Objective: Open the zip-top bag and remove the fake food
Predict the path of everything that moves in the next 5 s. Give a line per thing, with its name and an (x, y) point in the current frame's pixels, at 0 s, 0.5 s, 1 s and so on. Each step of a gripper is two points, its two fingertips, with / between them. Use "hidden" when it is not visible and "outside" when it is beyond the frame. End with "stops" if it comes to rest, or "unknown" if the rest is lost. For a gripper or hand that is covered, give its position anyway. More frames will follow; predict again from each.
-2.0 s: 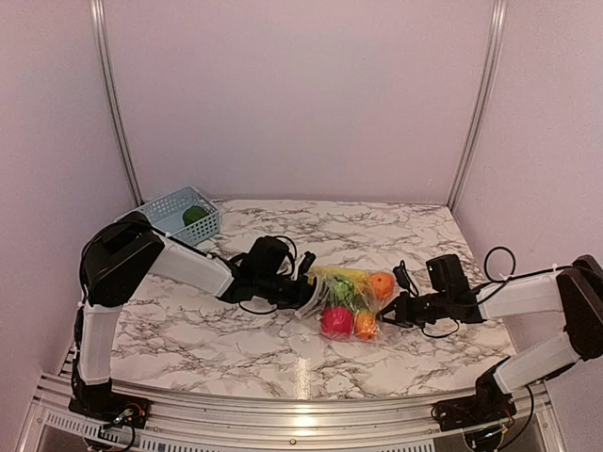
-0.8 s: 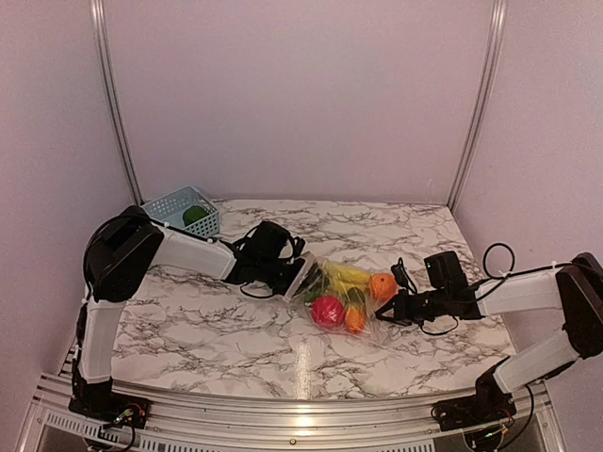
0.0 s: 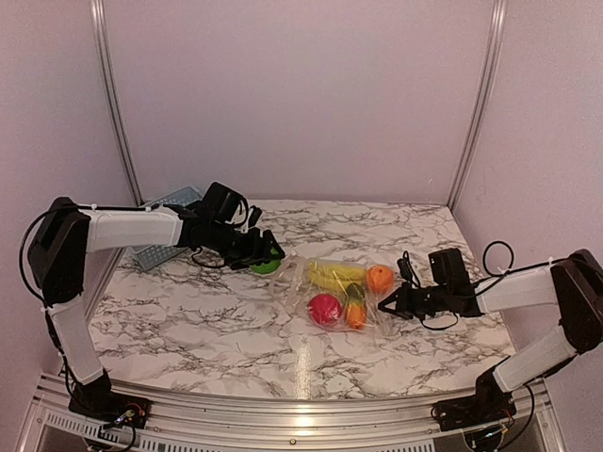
clear zip-top bag: (333, 295) (331, 292) (329, 289) (326, 286) (320, 281) (320, 280) (320, 280) (324, 284) (328, 289) (331, 291) (325, 293)
light green fake fruit: (265, 261) (200, 208) (162, 207) (162, 219) (165, 218) hidden hidden hidden (170, 229) stops
red fake apple: (324, 309) (326, 307) (325, 304) (322, 301) (319, 297) (318, 296) (318, 296) (318, 299) (320, 302) (312, 304) (290, 299)
orange and green fake mango: (355, 306) (353, 301) (351, 298) (349, 294) (343, 286) (342, 286) (342, 287) (342, 291) (344, 295) stops
yellow fake bananas: (335, 276) (332, 274) (328, 272) (323, 269) (316, 266) (315, 266) (315, 266) (318, 267) (320, 269) (321, 272) (316, 274)
round fake orange: (380, 279) (375, 273) (371, 269) (366, 265) (356, 258) (356, 258) (355, 259) (357, 262) (355, 265) stops
robot's left gripper: (260, 263)/(282, 256) (196, 211)/(216, 198) (155, 213)/(174, 199) (153, 225)/(173, 213) (152, 217)/(176, 203) (171, 201)/(187, 190) (239, 269)/(250, 262) (279, 283)/(288, 279) (303, 296)/(320, 287) (302, 302)/(327, 300) (291, 301)/(311, 303)
robot's right gripper: (379, 306)/(379, 306) (379, 299)/(379, 299) (376, 293)/(376, 293) (371, 288)/(371, 288) (366, 279)/(366, 279) (365, 278)/(365, 278) (364, 279)/(364, 279) (361, 286)/(361, 286) (357, 296)/(357, 296) stops

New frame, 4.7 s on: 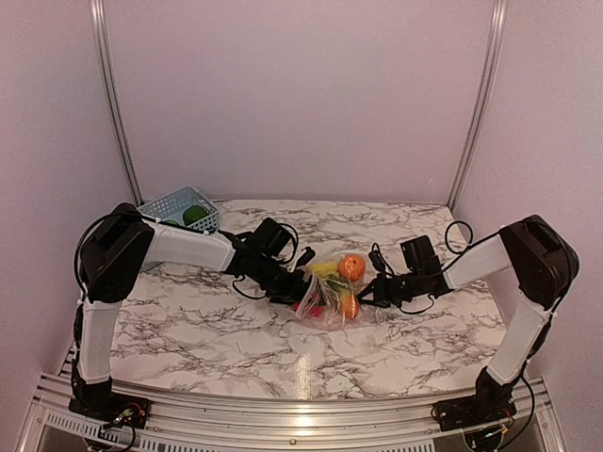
clear zip-top bag: (332, 292) (322, 293) (314, 292) (313, 290) (311, 288) (310, 288) (309, 287) (307, 287) (308, 288) (311, 289) (313, 292)
red fake apple: (307, 304) (281, 296) (245, 268) (201, 229) (168, 202) (177, 205) (185, 205) stops
orange and green fake mango: (346, 299) (340, 298) (340, 298) (337, 296) (334, 295) (334, 294) (334, 293) (332, 294) (328, 295) (322, 296) (312, 304)
yellow fake bananas: (321, 272) (314, 275) (307, 275) (305, 273) (302, 272) (302, 271) (301, 270) (300, 269) (302, 269) stops
round fake orange: (351, 267) (351, 267) (351, 267) (348, 265) (346, 263) (345, 262) (343, 261) (342, 262) (343, 265) (343, 270) (339, 273)
robot's left gripper: (300, 304)/(325, 304) (277, 295)/(297, 295) (238, 269)/(257, 264) (166, 202)/(184, 188) (158, 208)/(178, 195) (156, 210)/(180, 197) (162, 211)/(185, 197) (211, 267)/(226, 259) (258, 281)/(265, 276) (295, 294)/(302, 290) (307, 302)/(322, 294)
robot's right gripper: (356, 300)/(356, 300) (356, 299)/(356, 299) (357, 298)/(357, 298) (357, 296)/(357, 296) (356, 289)/(356, 289) (354, 291)/(354, 291) (353, 289)/(353, 289) (349, 292)/(349, 292) (347, 294)/(347, 294) (335, 299)/(335, 299) (321, 298)/(321, 298)

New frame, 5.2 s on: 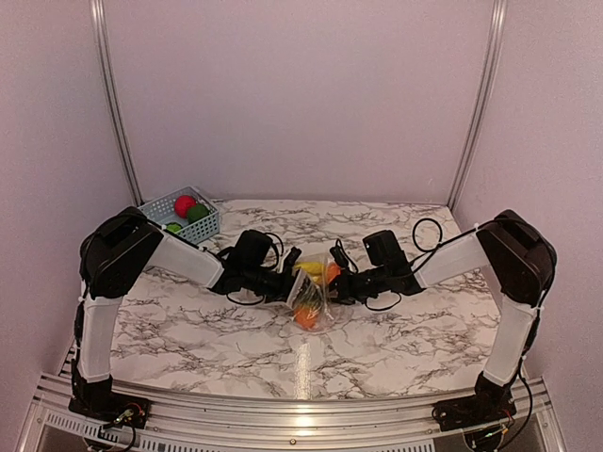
clear zip-top bag: (313, 294) (310, 297) (307, 299) (303, 299) (298, 296) stops
orange and green fake mango: (307, 308) (278, 293) (239, 258) (180, 206) (151, 207) (155, 222) hidden hidden hidden (165, 224) (165, 224)
robot's left gripper: (306, 302)/(319, 296) (277, 294)/(287, 289) (245, 254)/(255, 246) (173, 196)/(183, 185) (139, 206)/(151, 196) (135, 214)/(154, 201) (146, 210)/(166, 196) (201, 257)/(217, 245) (241, 272)/(253, 262) (255, 285)/(266, 275) (265, 284)/(280, 269)
robot's right gripper: (319, 298)/(319, 298) (340, 305)/(340, 305) (345, 306)/(345, 306) (345, 306)/(345, 306) (342, 303)/(342, 303) (340, 302)/(340, 302) (338, 304)/(338, 304) (337, 304)/(342, 305) (336, 255)/(344, 255) (310, 246)/(319, 246) (305, 268)/(308, 268)

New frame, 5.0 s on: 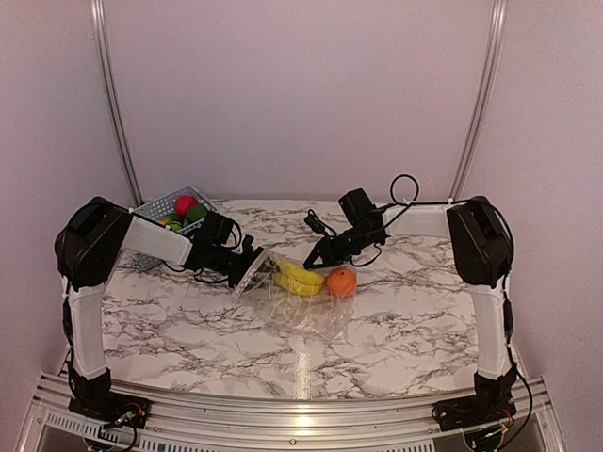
yellow fake bananas: (298, 278) (292, 286) (287, 291) (280, 289) (263, 277) (231, 252) (193, 222) (148, 194) (133, 209) (138, 223) (142, 235)
round fake orange: (341, 282) (331, 300) (332, 305) (337, 304) (339, 303) stops
robot's left gripper: (264, 285)/(279, 271) (273, 283)/(291, 265) (272, 282)/(286, 270) (262, 276)/(276, 265) (245, 263)/(259, 252) (231, 255)/(243, 242) (184, 219)/(196, 205) (118, 178)/(132, 163) (118, 200)/(134, 190) (128, 220)/(144, 211) (127, 215)/(148, 202)
robot's right gripper: (305, 267)/(308, 267) (294, 282)/(294, 282) (309, 277)/(309, 277) (322, 274)/(322, 274) (325, 274)/(325, 274) (324, 268)/(324, 268) (327, 272)/(327, 272) (327, 273)/(327, 273) (326, 270)/(326, 270) (320, 260)/(326, 261) (332, 242)/(342, 245)

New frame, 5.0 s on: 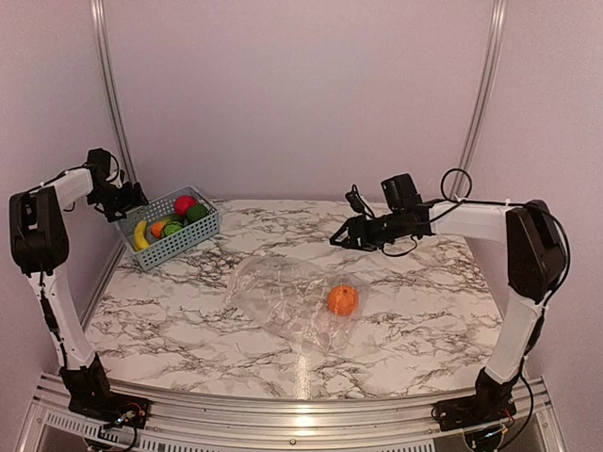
round fake orange: (342, 299) (342, 299) (342, 299) (337, 297) (333, 294) (333, 293) (332, 292) (331, 290) (329, 290) (318, 293) (319, 298)
robot's left gripper: (127, 215)/(148, 202) (170, 220)/(189, 211) (209, 267)/(221, 261) (245, 286)/(256, 282) (253, 290)/(264, 284) (217, 262)/(223, 255) (246, 290)/(251, 287) (249, 287)/(254, 284) (252, 289)/(257, 285) (275, 293)/(282, 288) (289, 298)/(299, 289)
robot's right gripper: (332, 242)/(342, 245) (355, 279)/(367, 284) (356, 298)/(367, 304) (354, 303)/(355, 303) (350, 297)/(350, 297) (353, 300)/(353, 300) (351, 296)/(351, 296) (365, 280)/(375, 285) (351, 279)/(360, 284) (333, 293)/(333, 293) (326, 295)/(326, 295)

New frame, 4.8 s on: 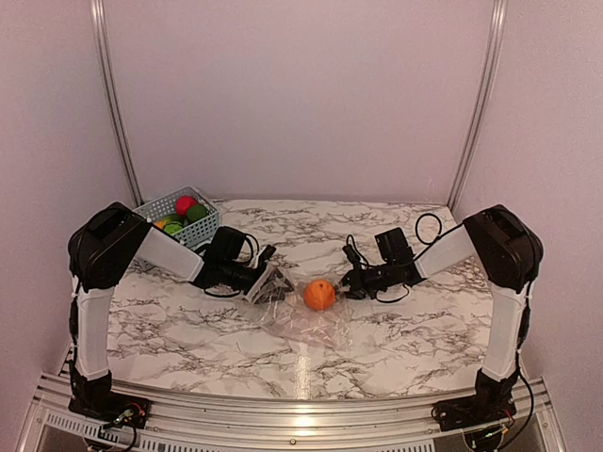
clear zip-top bag: (301, 307) (307, 309) (311, 309) (313, 311) (321, 316) (323, 313) (319, 313) (312, 311) (309, 310) (305, 309) (301, 308)
round fake orange: (318, 295) (319, 304) (318, 308) (321, 310) (326, 315) (321, 320) (303, 324) (287, 325) (274, 318) (248, 295) (196, 240)
robot's left gripper: (284, 297)/(293, 290) (298, 301)/(309, 290) (305, 301)/(316, 291) (298, 308)/(308, 304) (312, 323)/(325, 317) (319, 317)/(331, 310) (300, 314)/(314, 312) (285, 320)/(301, 319) (282, 323)/(298, 326) (253, 298)/(270, 298) (199, 260)/(215, 252)
robot's right gripper: (331, 293)/(331, 293) (320, 297)/(320, 297) (315, 296)/(315, 296) (319, 295)/(319, 295) (317, 297)/(317, 297) (309, 300)/(309, 300) (332, 283)/(332, 283) (342, 279)/(342, 279) (342, 280)/(342, 280) (345, 287)/(345, 287) (353, 282)/(353, 282)

